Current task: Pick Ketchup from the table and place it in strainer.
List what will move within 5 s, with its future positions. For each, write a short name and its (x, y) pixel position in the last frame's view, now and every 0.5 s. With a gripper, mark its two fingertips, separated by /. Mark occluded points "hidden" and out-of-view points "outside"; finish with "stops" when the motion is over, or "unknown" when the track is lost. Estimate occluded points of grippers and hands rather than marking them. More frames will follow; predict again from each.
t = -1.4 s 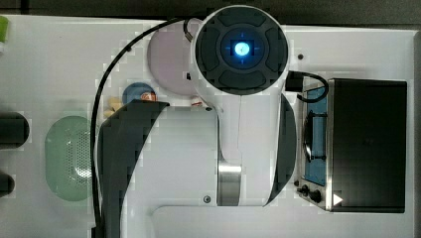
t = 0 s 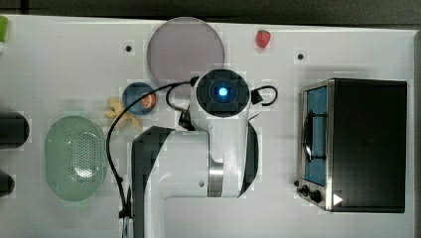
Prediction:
red ketchup bottle: hidden hidden (203, 132) (203, 131) (201, 130) (201, 129) (197, 123) (186, 116) (135, 135) (88, 148) (85, 152)
gripper: (228, 138)/(195, 128) (226, 134)/(194, 136) (224, 134)/(194, 138) (219, 144)/(192, 148) (215, 146)/(193, 150) (214, 141)/(195, 144) (221, 153)/(199, 156) (200, 137)/(173, 140) (139, 155)/(115, 157) (89, 168)/(65, 169) (74, 172)/(50, 171)

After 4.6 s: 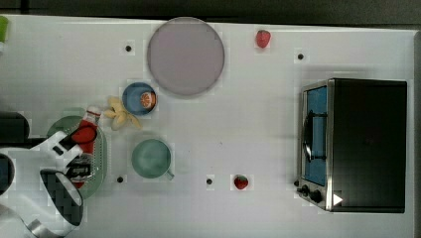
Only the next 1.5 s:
gripper: (85, 169)/(61, 170) (74, 173)/(50, 171) (87, 170)/(55, 167) (96, 155)/(62, 150)

